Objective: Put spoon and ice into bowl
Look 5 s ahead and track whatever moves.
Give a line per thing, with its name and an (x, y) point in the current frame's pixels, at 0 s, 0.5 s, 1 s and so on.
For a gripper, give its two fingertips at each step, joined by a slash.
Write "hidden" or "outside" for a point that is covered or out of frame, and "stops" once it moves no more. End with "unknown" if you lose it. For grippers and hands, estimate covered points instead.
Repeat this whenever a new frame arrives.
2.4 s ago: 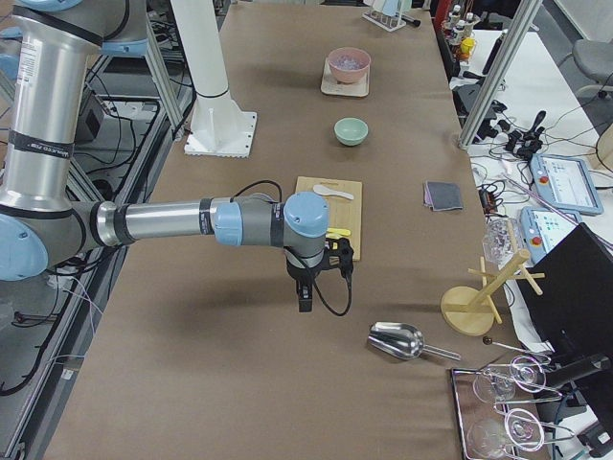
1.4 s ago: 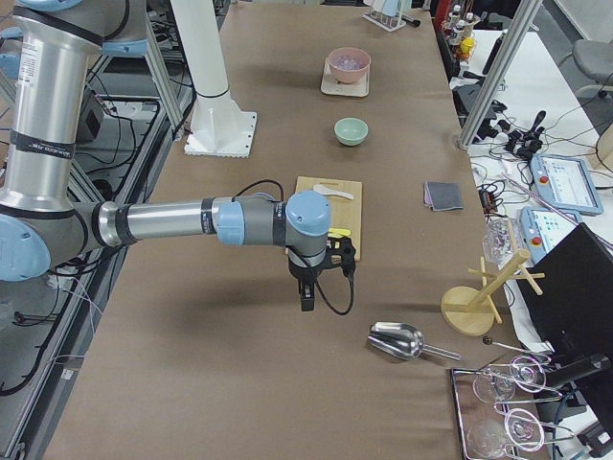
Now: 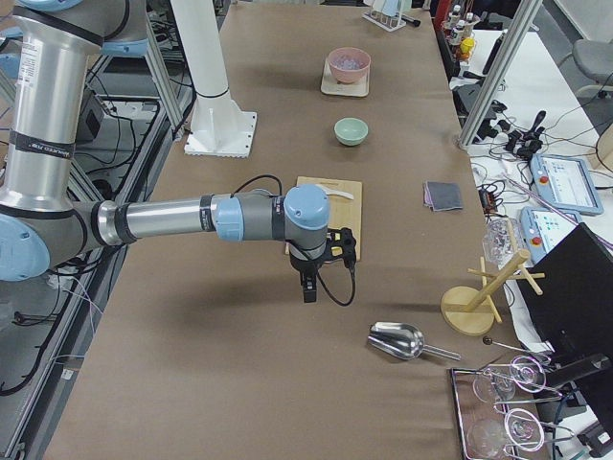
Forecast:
white spoon: (332, 192) (332, 192) (332, 192) (332, 192) (332, 192) (332, 192) (332, 192) (332, 192) (333, 187) (338, 164) (343, 140)
robot's left gripper: outside outside outside outside outside/(350, 6) (359, 20)/(359, 27) (361, 35)/(363, 42) (360, 35)/(363, 42) (360, 35)/(363, 42) (359, 37)/(361, 45) (351, 52)/(352, 60)
robot's right gripper: (306, 263)/(309, 295) (306, 262)/(309, 294) (307, 255)/(310, 287) (322, 225)/(324, 255) (338, 185)/(337, 209) (338, 170)/(336, 188) (342, 176)/(340, 192) (342, 184)/(340, 197) (338, 191)/(337, 199) (341, 182)/(340, 185) (350, 145)/(349, 148)

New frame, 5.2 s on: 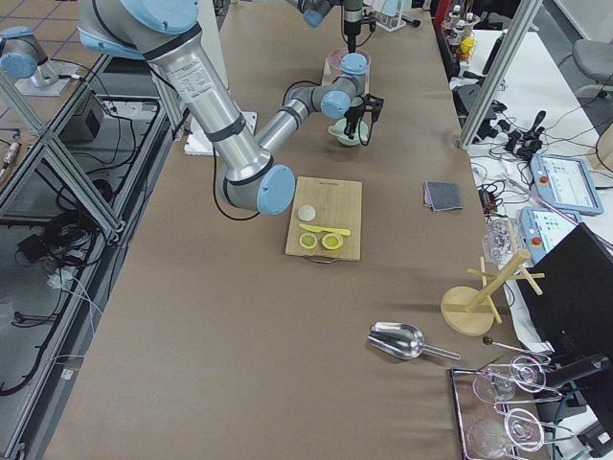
white spoon: (345, 132) (345, 127) (345, 122) (346, 120) (350, 120) (354, 123) (359, 128) (361, 130) (361, 130) (361, 130) hidden
robot's left gripper: (349, 55)/(349, 64) (346, 62)/(346, 68) (344, 63)/(344, 68) (343, 64)/(343, 65) (342, 63)/(342, 63) (340, 57)/(340, 64) (340, 57)/(340, 65) (339, 58)/(338, 67) (336, 62)/(336, 69) (335, 63)/(334, 68) (337, 58)/(337, 63)
robot's right gripper: (352, 136)/(351, 140) (354, 124)/(353, 127) (351, 123)/(350, 126) (350, 122)/(348, 125) (355, 122)/(354, 125) (359, 122)/(358, 125) (364, 115)/(357, 128) (367, 112)/(359, 130) (371, 115)/(363, 133) stops

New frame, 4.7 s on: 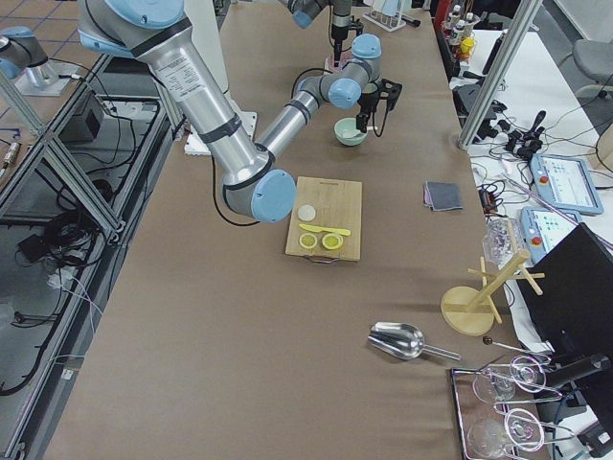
clear ice cube: (336, 65) (344, 76) (353, 87) (359, 96) hidden hidden hidden hidden (346, 133) stops
robot's left gripper: (335, 63)/(334, 68) (343, 55)/(343, 59) (352, 70)/(353, 74) (357, 108)/(358, 113) (354, 109)/(355, 117) (351, 69)/(349, 78) (352, 19)/(346, 30) outside outside stops
robot's right gripper: (372, 113)/(364, 132) (374, 118)/(366, 139) (370, 153)/(365, 178) (361, 189)/(359, 217) (358, 197)/(356, 225) (355, 206)/(355, 235) (348, 224)/(351, 255) (343, 231)/(348, 263) (338, 234)/(343, 267) (331, 246)/(337, 278) (315, 261)/(322, 294)

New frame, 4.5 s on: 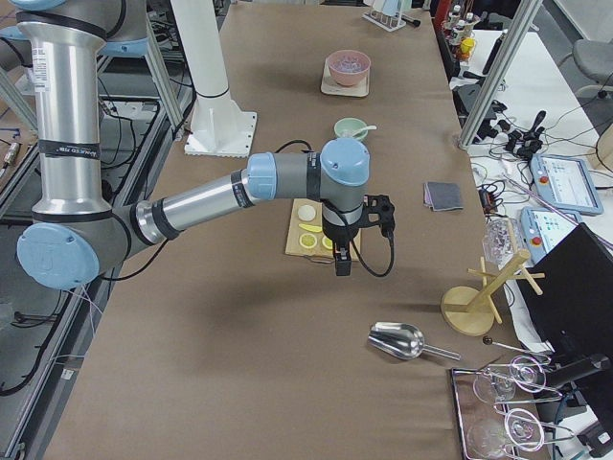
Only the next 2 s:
robot's right gripper: (333, 245)/(338, 277) (316, 260)/(323, 293) (298, 275)/(302, 309) (292, 279)/(296, 313) (292, 280)/(295, 314)

